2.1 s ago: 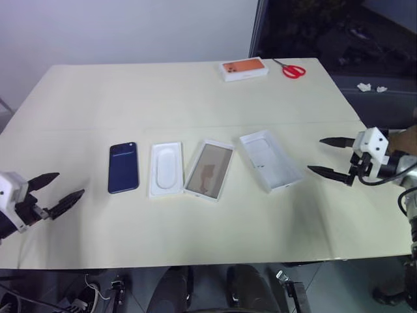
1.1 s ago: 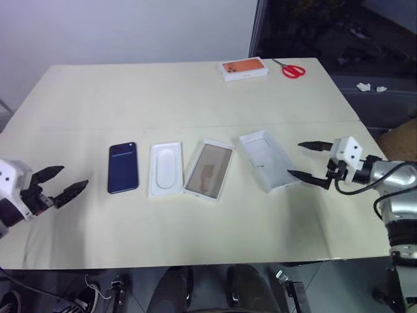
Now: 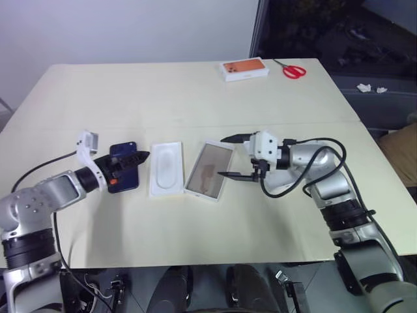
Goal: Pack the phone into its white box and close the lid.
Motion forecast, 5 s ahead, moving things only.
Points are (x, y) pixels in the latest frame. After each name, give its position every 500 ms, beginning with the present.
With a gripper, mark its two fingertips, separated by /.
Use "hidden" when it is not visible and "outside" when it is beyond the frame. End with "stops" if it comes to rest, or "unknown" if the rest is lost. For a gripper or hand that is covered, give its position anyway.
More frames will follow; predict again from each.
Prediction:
white insert tray: (167, 169) (167, 169) (173, 170) (171, 171) (184, 165) (200, 163) (209, 164) (211, 168) stops
left gripper: (143, 159)/(150, 153) (155, 163)/(164, 157) (163, 170)/(170, 166) (163, 171)/(165, 169) (179, 166)/(182, 164) (202, 162)/(205, 160) (208, 159)/(216, 154) (188, 153)/(200, 155) (156, 150)/(174, 165) (158, 151)/(176, 167) (158, 152)/(176, 168)
right gripper: (220, 140)/(217, 172) (223, 138)/(218, 170) (222, 134)/(217, 168) (224, 135)/(218, 168) (234, 139)/(228, 171) (245, 143)/(239, 174) (245, 141)/(239, 172) (231, 144)/(226, 165) (214, 158)/(213, 161) (209, 163)/(208, 166) (216, 163)/(216, 165)

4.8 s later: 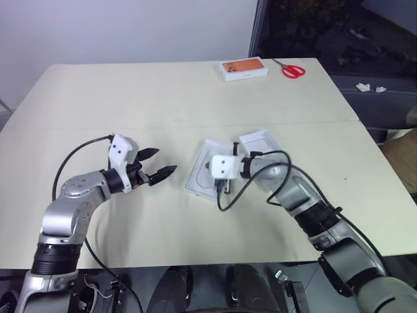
dark blue phone: (124, 168) (124, 168) (124, 168) (124, 168) (124, 168) (124, 168) (124, 168) (124, 168) (124, 168) (130, 168) (132, 164)
white insert tray: (210, 168) (210, 168) (209, 167) (204, 166) stops
white box base: (210, 170) (210, 170) (208, 169) (204, 168) stops
left gripper: (159, 150)/(177, 166) (157, 154)/(175, 170) (158, 156)/(175, 173) (157, 158)/(175, 174) (149, 158)/(166, 172) (121, 158)/(137, 163) (109, 161)/(117, 158) (106, 164)/(112, 156) (110, 167)/(118, 160) (120, 168)/(129, 162) (133, 169)/(141, 162)
right gripper: (206, 164)/(205, 167) (232, 161)/(231, 163) (233, 158)/(233, 160) (223, 154)/(222, 156) (222, 146)/(221, 148) (195, 137)/(194, 139) (159, 152)/(158, 155) (139, 167)/(138, 169) (139, 168)/(139, 171) (144, 167)/(143, 170) (146, 167)/(145, 170)

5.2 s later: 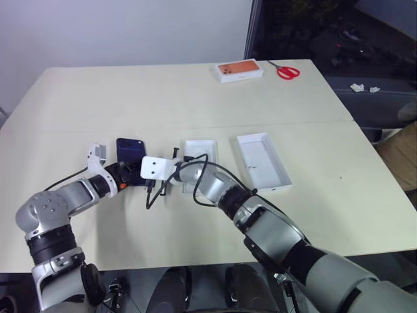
dark blue phone: (132, 162) (130, 164) (129, 166) (129, 168) (130, 166) (130, 161) (131, 155) (149, 155) (177, 147) (172, 146) (152, 151)
left gripper: (137, 170)/(146, 162) (135, 171)/(144, 164) (133, 174)/(141, 166) (136, 177)/(140, 174) (138, 178)/(141, 176) (136, 176)/(139, 174) (136, 171)/(139, 168) (150, 171)/(153, 168) (175, 163)/(179, 161) (171, 162)/(175, 160) (153, 168)/(156, 166)
right gripper: (146, 167)/(145, 170) (145, 167)/(145, 170) (145, 168)/(144, 171) (145, 168)/(145, 171) (147, 167)/(146, 170) (147, 160)/(145, 165) (154, 134)/(148, 151) (216, 134)/(211, 167) (246, 141)/(240, 173) (236, 153)/(230, 184) (205, 176)/(203, 205)

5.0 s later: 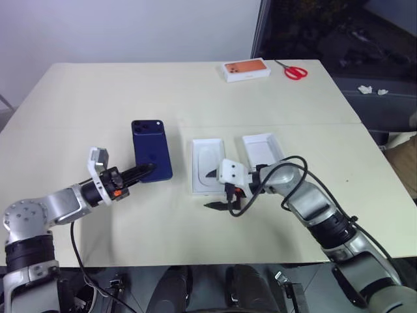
dark blue phone: (152, 151) (152, 149) (152, 148) (152, 147) (156, 148) (165, 156) (186, 174) (194, 179) (198, 184) stops
white insert tray: (208, 166) (208, 167) (203, 170) (196, 175) (197, 184) (198, 185) (198, 185) (198, 185) (198, 185) hidden hidden
white box base: (208, 167) (208, 168) (203, 171) (196, 175) (197, 185) stops
left gripper: (153, 168)/(156, 166) (154, 166)/(158, 164) (154, 165)/(157, 163) (154, 164)/(157, 162) (157, 166)/(160, 163) (165, 173)/(168, 170) (184, 191)/(187, 188) (187, 194)/(192, 188) (183, 195)/(189, 185) (176, 188)/(182, 180) (166, 173)/(173, 169)
right gripper: (205, 176)/(203, 205) (207, 186)/(207, 200) (200, 190)/(200, 203) (192, 195)/(191, 205) (194, 198)/(193, 213) (205, 172)/(203, 201) (234, 170)/(232, 198) (232, 167)/(229, 195) (229, 167)/(226, 195) (227, 164)/(223, 191) (222, 160)/(218, 177)

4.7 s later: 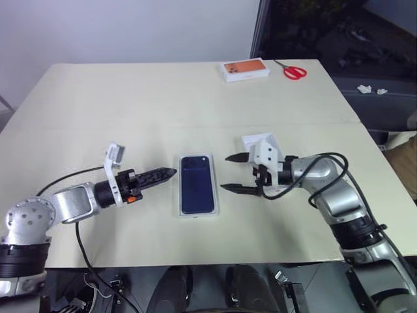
dark blue phone: (197, 185) (197, 185) (201, 185) (222, 186) (238, 188) (237, 188) stops
white box base: (198, 186) (198, 186) (202, 186) (223, 188) (239, 189) (238, 189) stops
white box lid with blue phone picture: (266, 162) (266, 162) (269, 162) (276, 162) (282, 161) (280, 161) (278, 160) (277, 160) (276, 159) (241, 93) (197, 145)
left gripper: (169, 175)/(177, 171) (164, 172)/(171, 168) (181, 185)/(183, 183) (201, 186)/(203, 184) (217, 186)/(219, 185) (216, 185)/(218, 186) (197, 170)/(210, 182) (192, 162)/(205, 175) (187, 162)/(202, 173) (177, 155)/(192, 165) (156, 133)/(172, 143)
right gripper: (225, 159)/(220, 185) (221, 160)/(218, 172) (219, 177)/(218, 179) (239, 179)/(239, 181) (255, 180)/(254, 183) (252, 177)/(253, 183) (266, 145)/(253, 168) (270, 153)/(261, 179) (266, 170)/(264, 176) (236, 110)/(233, 108) (195, 155)/(192, 152)

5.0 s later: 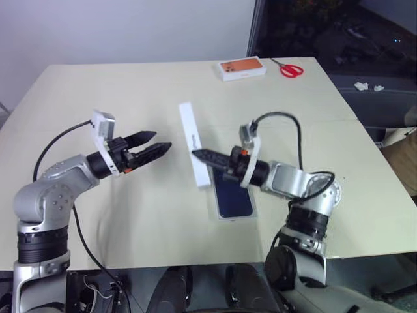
white box lid with blue phone picture: (197, 145) (193, 185) (205, 180) (218, 175) (224, 179) (224, 181) (225, 182) (229, 183) (233, 184) (235, 185) (238, 186)
left gripper: (156, 133)/(172, 143) (174, 156)/(181, 162) (188, 167)/(193, 170) (203, 177)/(205, 179) (203, 181)/(205, 183) (196, 182)/(198, 183) (199, 184)/(201, 185) (206, 186)/(208, 187) (210, 187)/(212, 188) (212, 188)/(214, 190) (215, 190)/(217, 191)
right gripper: (195, 155)/(192, 152) (192, 191)/(188, 189) (221, 168)/(215, 177) (250, 145)/(242, 165) (248, 157)/(244, 173) (247, 162)/(245, 168) (246, 168)/(245, 170) (248, 174)/(247, 176) (252, 179)/(251, 181) (256, 182)/(255, 184) (261, 186)/(259, 188)

